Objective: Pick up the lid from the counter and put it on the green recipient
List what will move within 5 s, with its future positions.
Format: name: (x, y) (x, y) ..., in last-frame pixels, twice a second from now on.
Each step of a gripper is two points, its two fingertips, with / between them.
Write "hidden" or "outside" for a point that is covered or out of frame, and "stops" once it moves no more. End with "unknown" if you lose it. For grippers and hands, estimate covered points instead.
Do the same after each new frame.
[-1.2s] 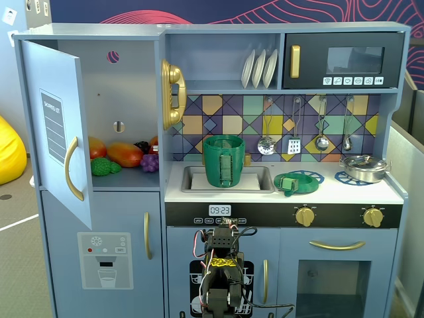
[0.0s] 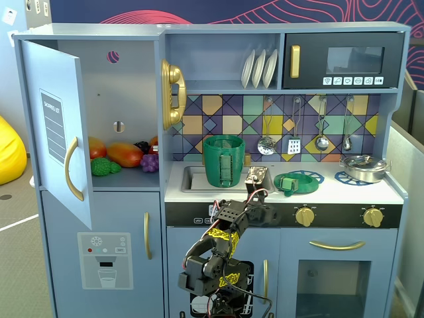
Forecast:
green lid: (296, 184) (296, 184) (296, 184) (296, 182) (296, 172) (282, 151) (249, 130) (230, 126) (227, 133) (226, 138) (225, 142)
black robot gripper: (258, 205)/(270, 208) (266, 197)/(279, 200) (275, 190)/(289, 192) (281, 182)/(296, 184) (281, 172)/(294, 175) (268, 152)/(281, 154) (239, 132)/(252, 133) (223, 129)/(235, 129) (221, 134)/(233, 134) (220, 138)/(234, 138) (218, 141)/(235, 141)

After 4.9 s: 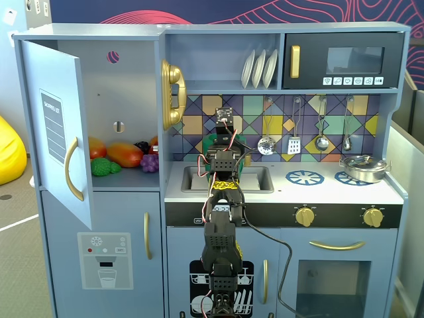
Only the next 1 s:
black robot gripper: (219, 141)/(235, 141) (218, 138)/(235, 138) (222, 203)/(233, 203)

